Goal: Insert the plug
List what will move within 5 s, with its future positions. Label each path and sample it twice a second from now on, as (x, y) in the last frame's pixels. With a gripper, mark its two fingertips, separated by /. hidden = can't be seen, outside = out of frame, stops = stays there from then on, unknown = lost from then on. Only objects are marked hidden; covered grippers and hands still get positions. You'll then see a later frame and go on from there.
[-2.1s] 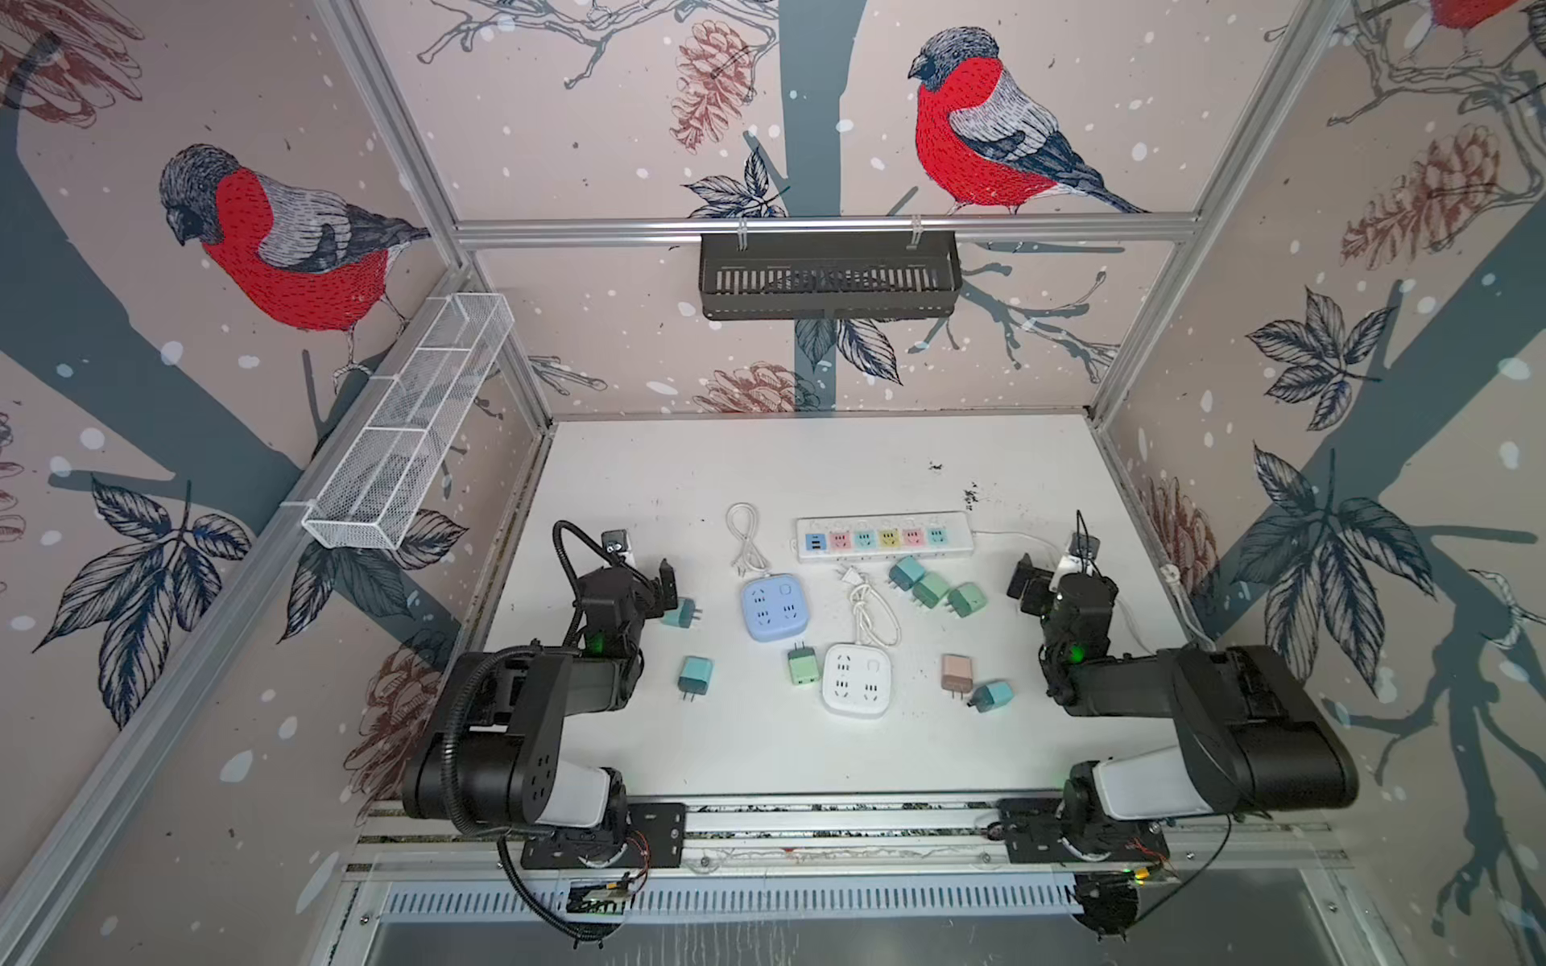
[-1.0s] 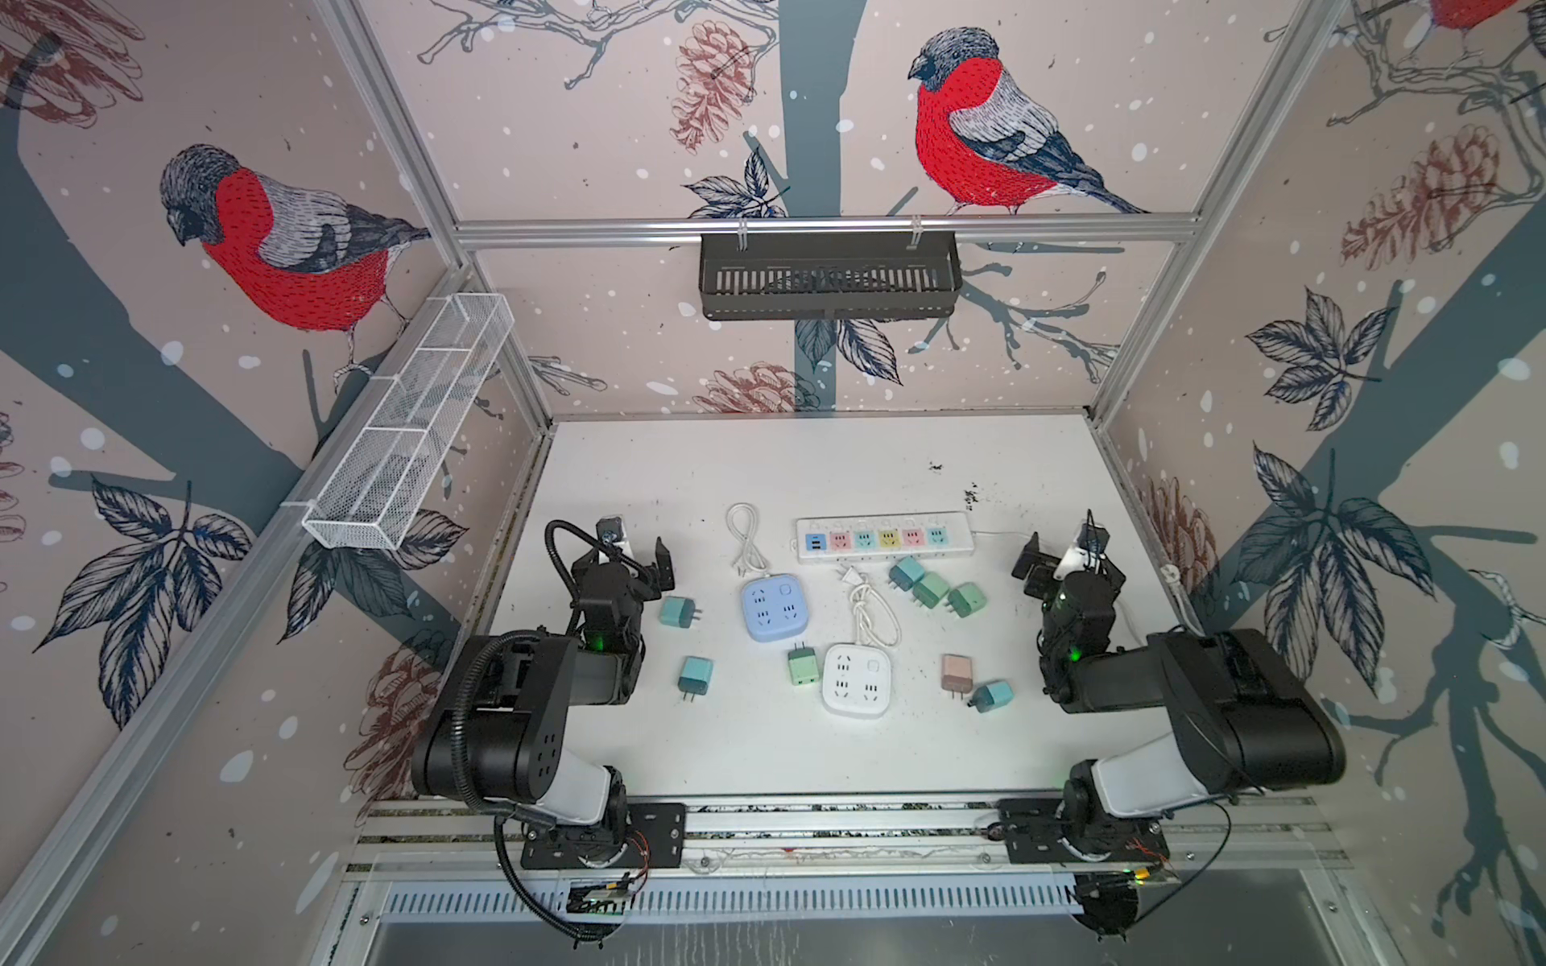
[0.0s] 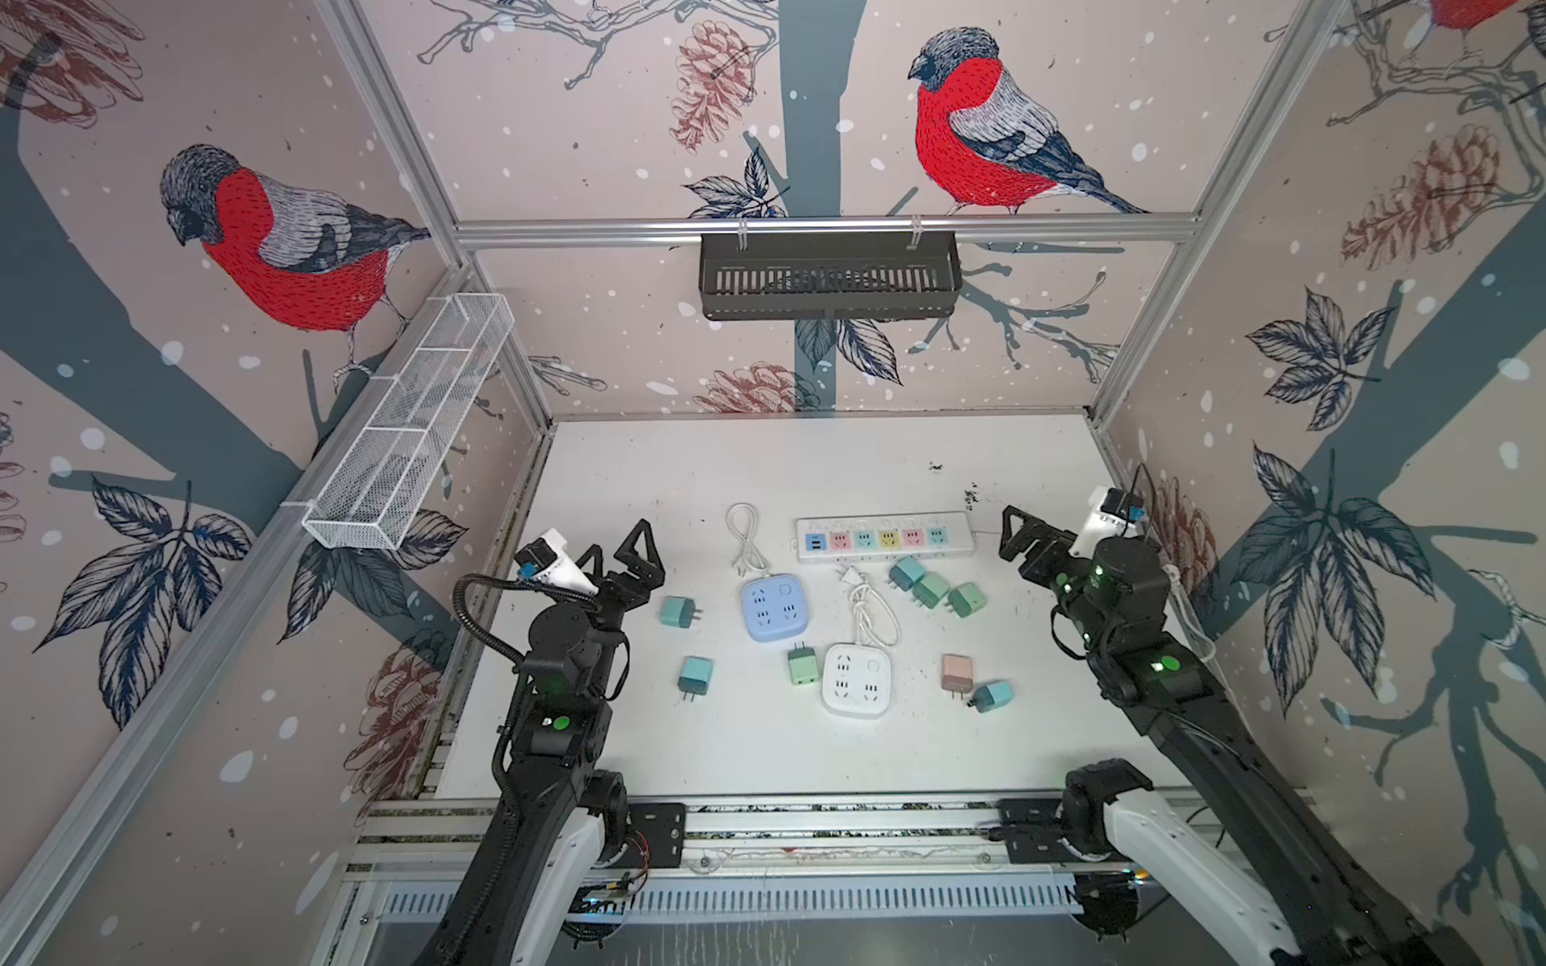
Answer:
left gripper: (645, 519)/(594, 546) (677, 517)/(629, 538) (698, 539)/(656, 560) (695, 569)/(661, 595) (690, 574)/(660, 599) stops
right gripper: (1007, 507)/(1058, 531) (920, 579)/(952, 585) (871, 624)/(889, 610) (848, 643)/(858, 616) (850, 648)/(859, 618) (858, 659)/(862, 625) (841, 666)/(839, 631) (847, 673)/(840, 638) (894, 666)/(890, 632) (930, 670)/(936, 635) (966, 674)/(982, 638)

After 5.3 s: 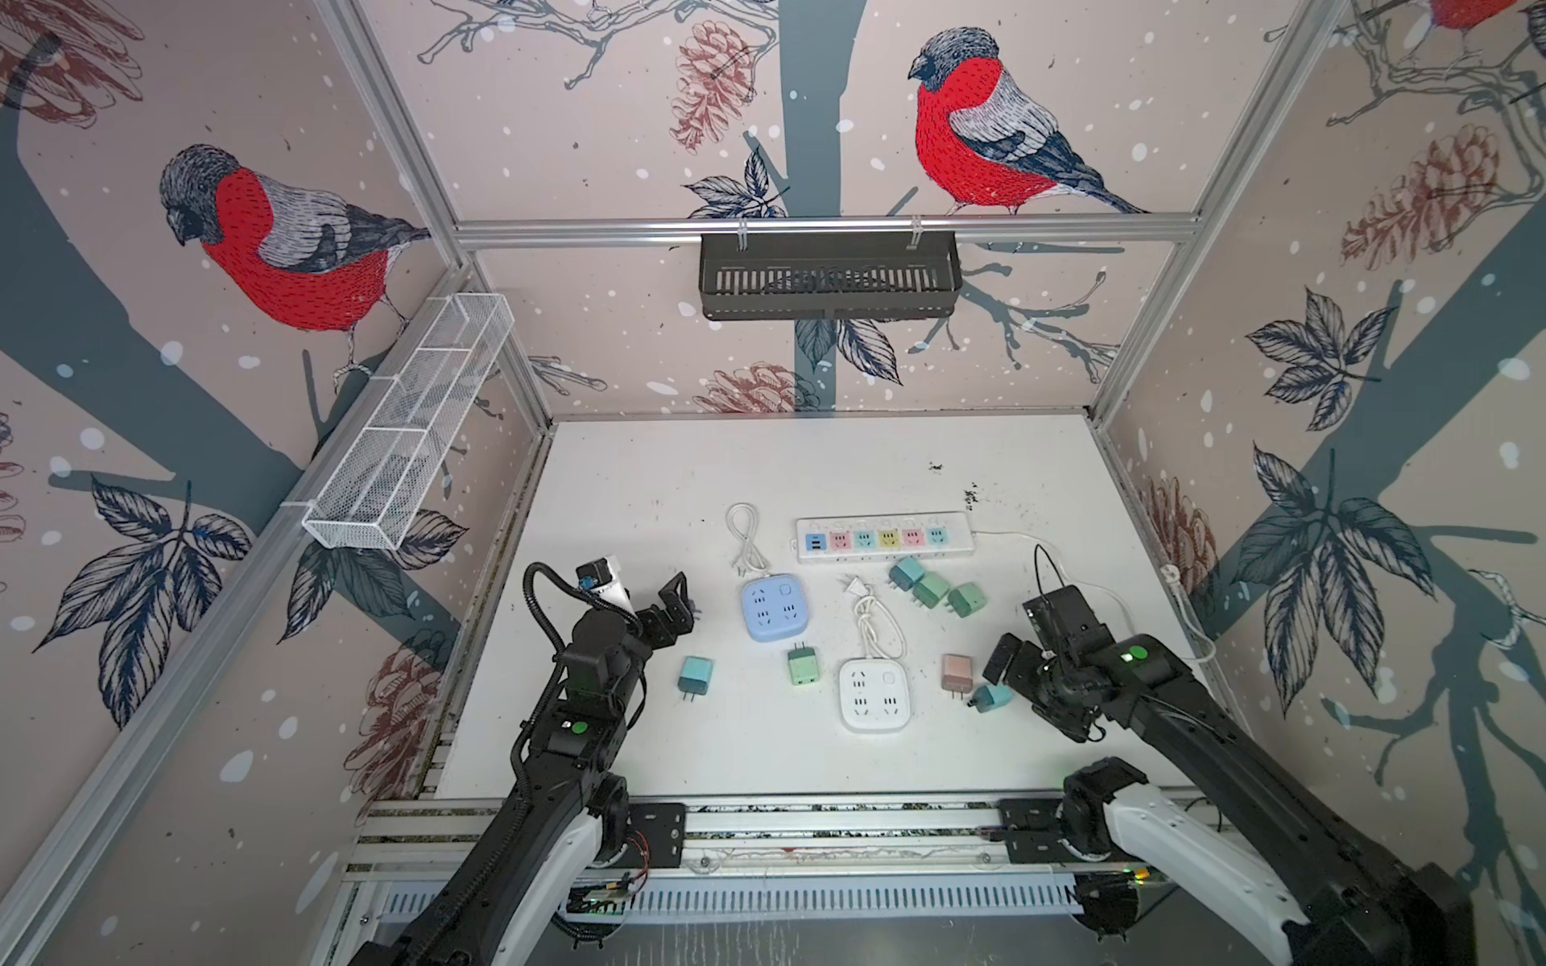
teal plug: (990, 696) (990, 696) (994, 697) (999, 698) (1002, 700) hidden hidden hidden hidden (893, 650) (878, 674)
left gripper: (681, 572)/(655, 599) (681, 572)/(655, 599) (681, 572)/(655, 599) (681, 572)/(655, 599) (681, 572)/(655, 599) (682, 571)/(655, 598) (684, 565)/(655, 594) (703, 582)/(674, 591) (723, 600)/(694, 587) (750, 624)/(722, 592) (803, 677)/(783, 628)
right gripper: (988, 676)/(1010, 640) (981, 696)/(1000, 657) (985, 702)/(1000, 668) (989, 708)/(1001, 678) (994, 710)/(1003, 686) (995, 705)/(1003, 681) (983, 669)/(995, 645) (949, 666)/(965, 643) (914, 662)/(935, 641) (884, 664)/(907, 644) (870, 690)/(889, 665)

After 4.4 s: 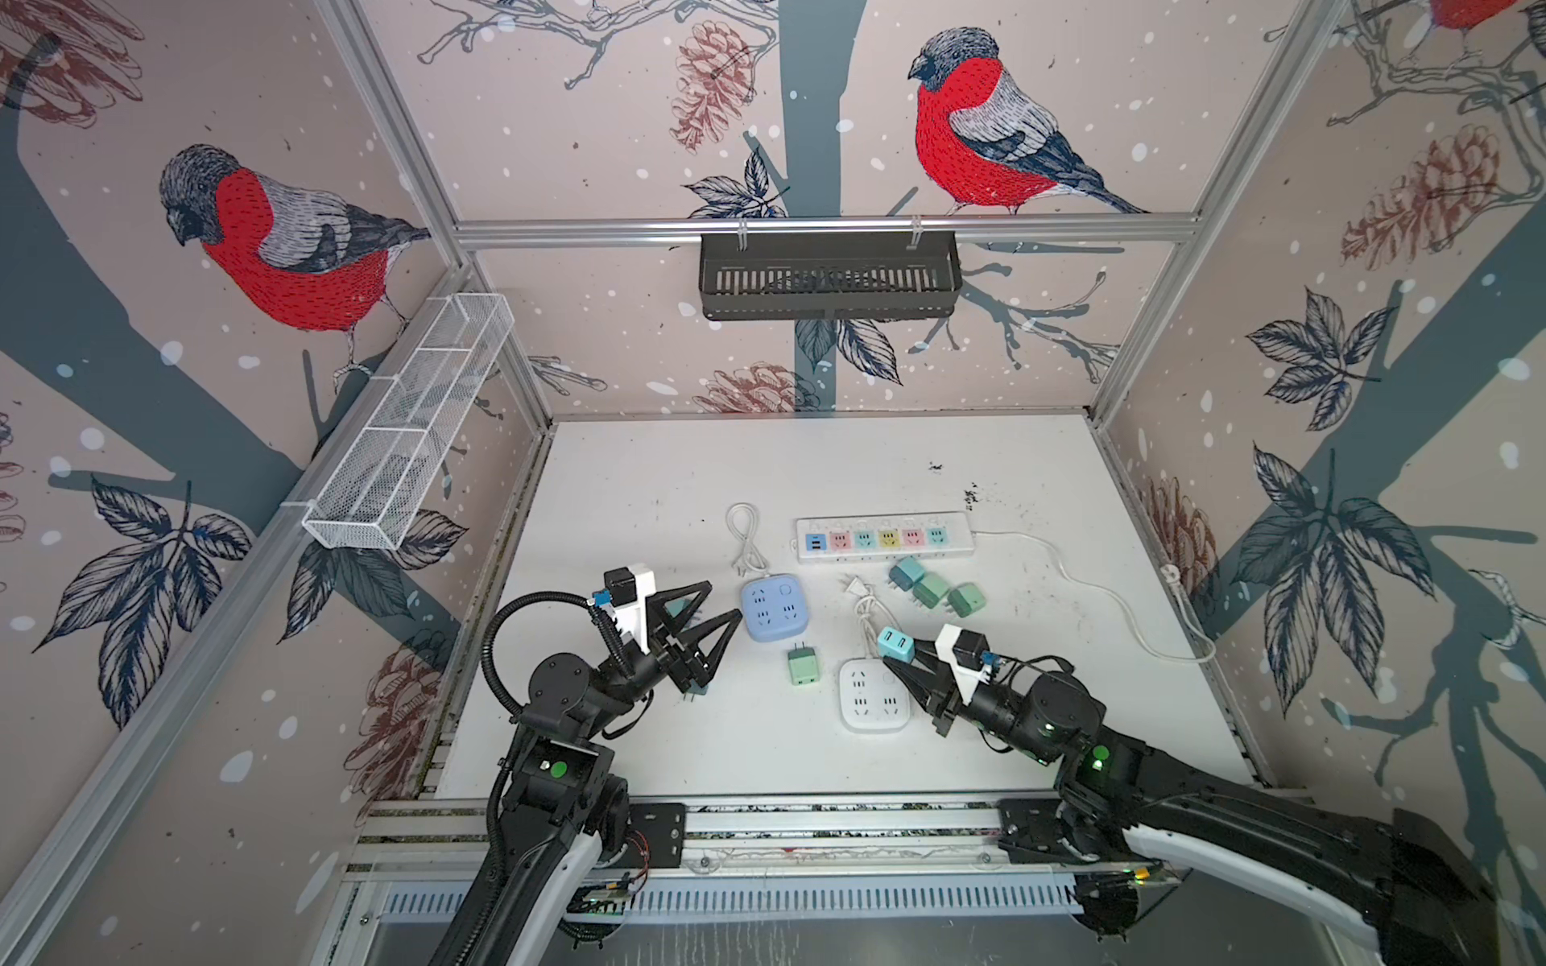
teal plug: (896, 645) (881, 669) (866, 687) (852, 695) (838, 703) (838, 705) (846, 705) (857, 706) (855, 702) (847, 682) (842, 696)
left gripper: (739, 613)/(710, 584) (792, 666)/(771, 621) (828, 702)/(811, 649) (838, 712)/(822, 665) (848, 722)/(833, 681) (850, 717)/(842, 689) (852, 718)/(845, 690) (858, 720)/(851, 690) (862, 714)/(857, 687) (858, 694)/(850, 669) (852, 708)/(846, 684)
right gripper: (886, 659)/(911, 640) (873, 685)/(893, 661) (860, 704)/(876, 676) (847, 712)/(861, 682) (833, 720)/(846, 688) (833, 720)/(846, 691) (840, 721)/(853, 691) (850, 723)/(865, 691) (853, 719)/(866, 681) (873, 680)/(889, 621) (958, 593)/(997, 595)

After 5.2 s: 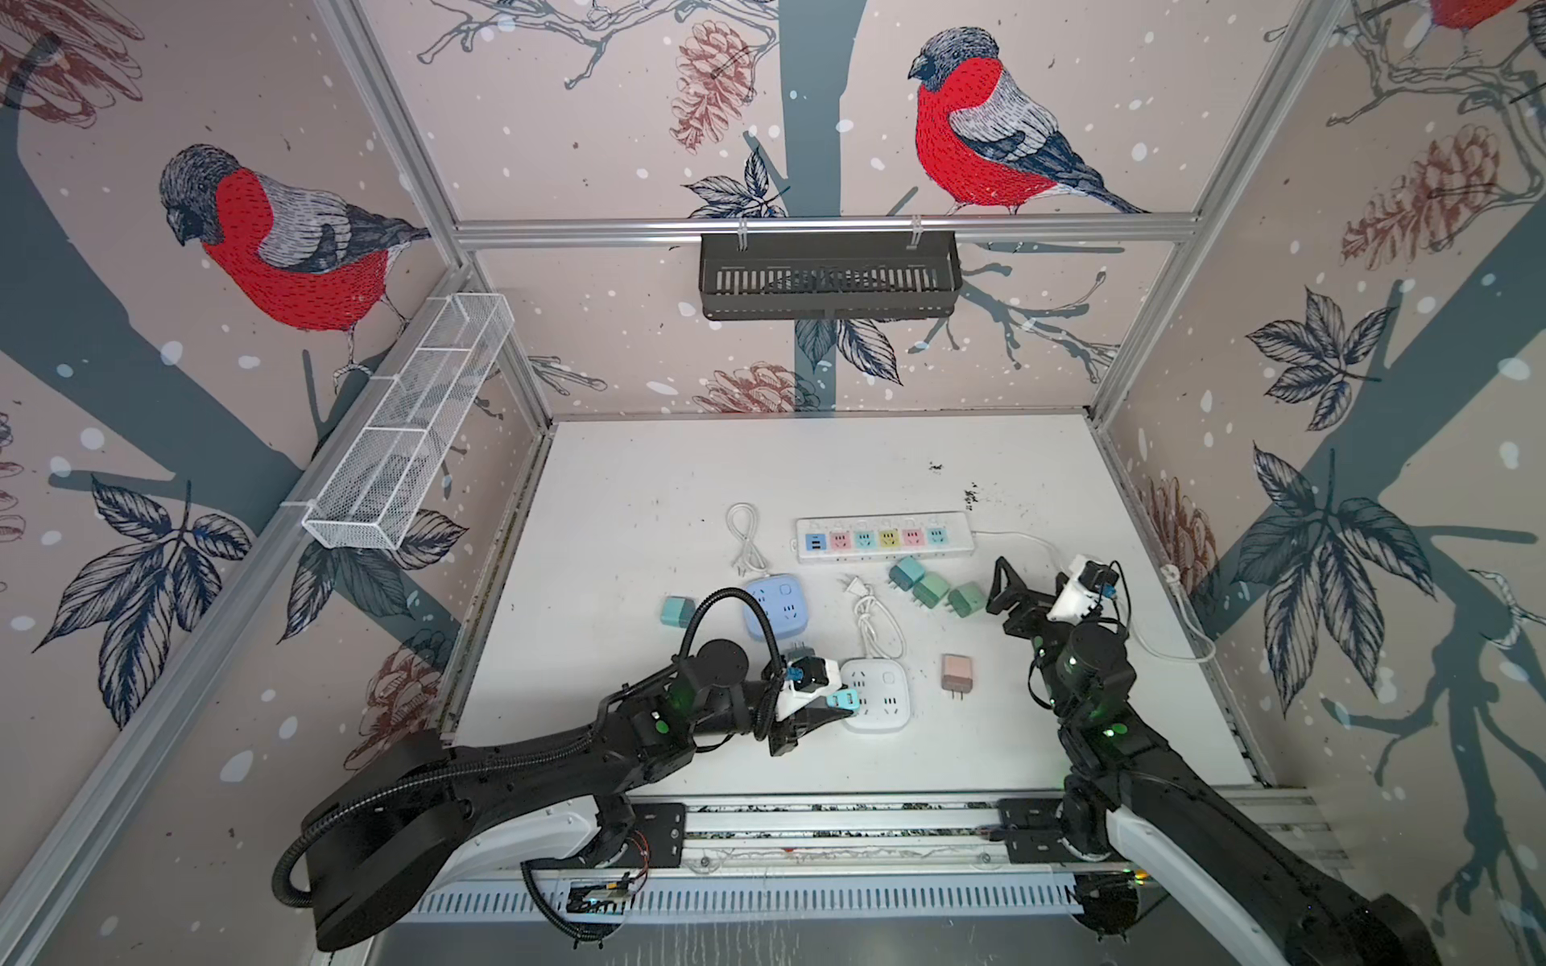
teal plug: (846, 700) (860, 722) (889, 705) (894, 698) (896, 696) (898, 694) (908, 686) (906, 681) (913, 679) stops
left gripper: (855, 712)/(850, 688) (872, 734)/(865, 710) (901, 715)/(894, 693) (906, 705)/(899, 686) (908, 705)/(901, 683) (910, 703)/(903, 681) (918, 696)/(908, 674) stops
right gripper: (1000, 558)/(1046, 594) (1031, 548)/(1072, 584) (1019, 546)/(1063, 582) stops

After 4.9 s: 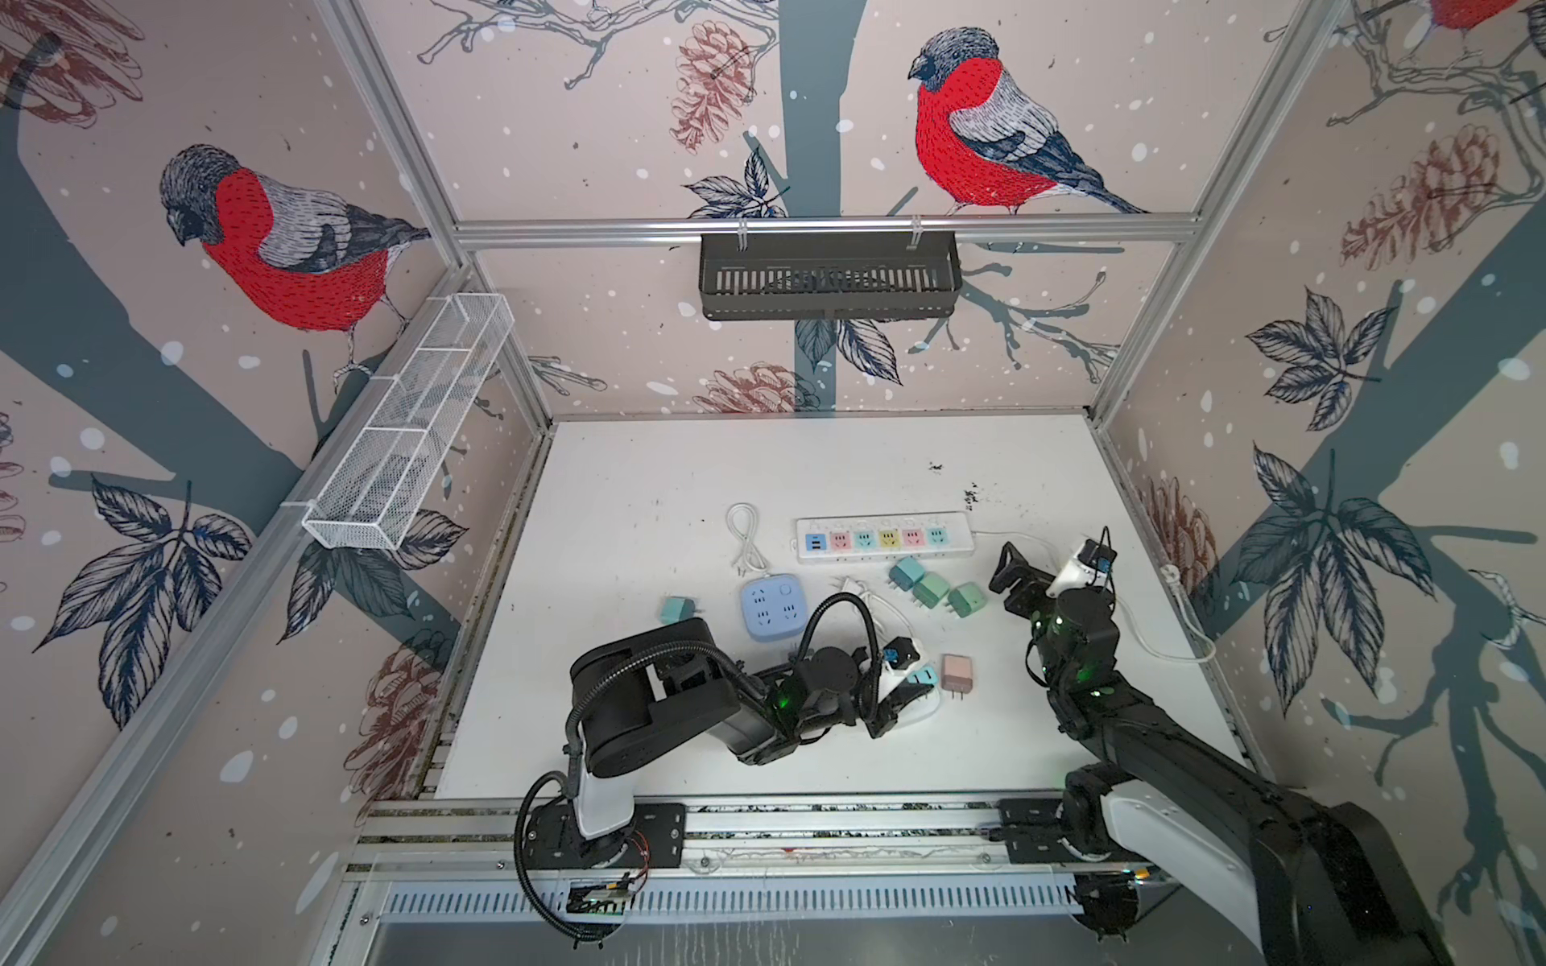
pink plug: (957, 674) (957, 674) (957, 674) (957, 674) (957, 674) (957, 674) (957, 674) hidden hidden (942, 674) (906, 543)
left gripper: (932, 688)/(918, 667) (920, 715)/(896, 659) (920, 609)/(858, 555) (817, 559)/(747, 533) (789, 552)/(719, 530) (794, 561)/(727, 536) (796, 565)/(731, 539) (791, 565)/(725, 539) stops
right gripper: (1007, 543)/(1053, 577) (1007, 543)/(1053, 577) (1014, 534)/(1058, 568) (973, 591)/(1014, 611) (947, 630)/(980, 638) (945, 651)/(976, 655) (937, 663)/(966, 662) (928, 669)/(954, 664) (929, 669)/(954, 663) (930, 669)/(954, 662) (886, 543)/(925, 541)

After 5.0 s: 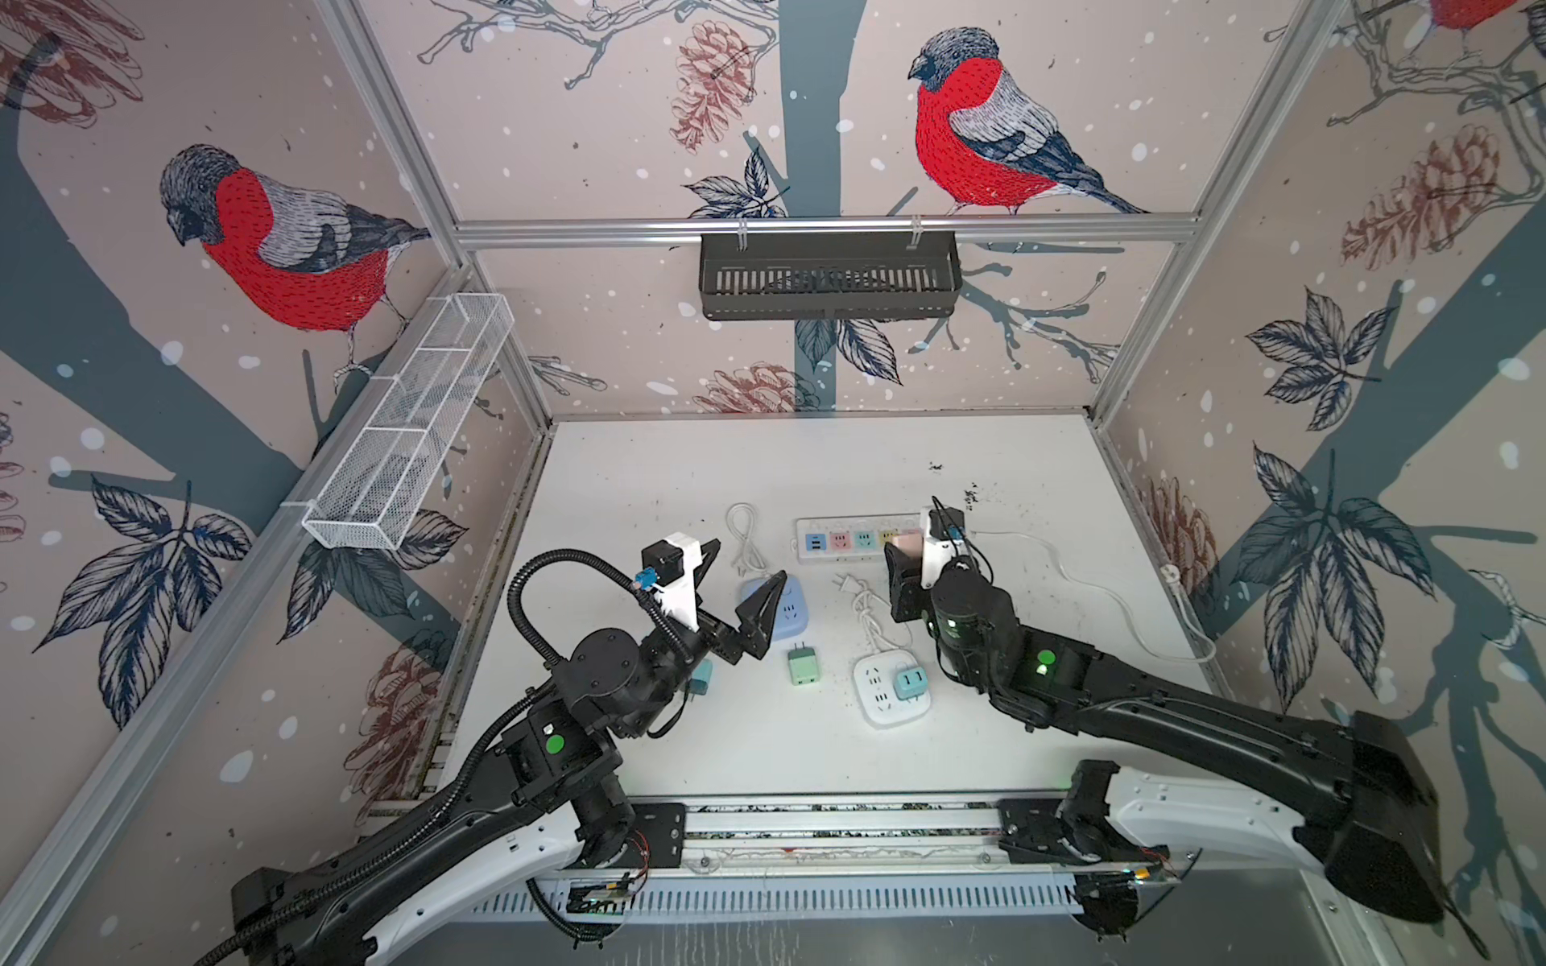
pink plug: (906, 543) (908, 584) (910, 597) (905, 612) (901, 627) (892, 635) (894, 633) (896, 633) (896, 633) (882, 621) (833, 601)
left gripper: (785, 572)/(717, 541) (836, 594)/(778, 548) (880, 624)/(838, 574) (904, 639)/(873, 590) (897, 639)/(867, 594) (902, 643)/(878, 602) (906, 647)/(882, 606) (911, 645)/(891, 613) (918, 638)/(899, 616) (900, 629)/(883, 607) (849, 608)/(830, 588)
right gripper: (886, 543)/(925, 541) (889, 587)/(925, 575) (891, 603)/(927, 585) (891, 626)/(921, 601) (889, 642)/(912, 610) (882, 652)/(899, 616) (884, 652)/(901, 616) (886, 652)/(903, 613) (886, 652)/(903, 613) (885, 654)/(939, 598) (927, 590)/(996, 555)

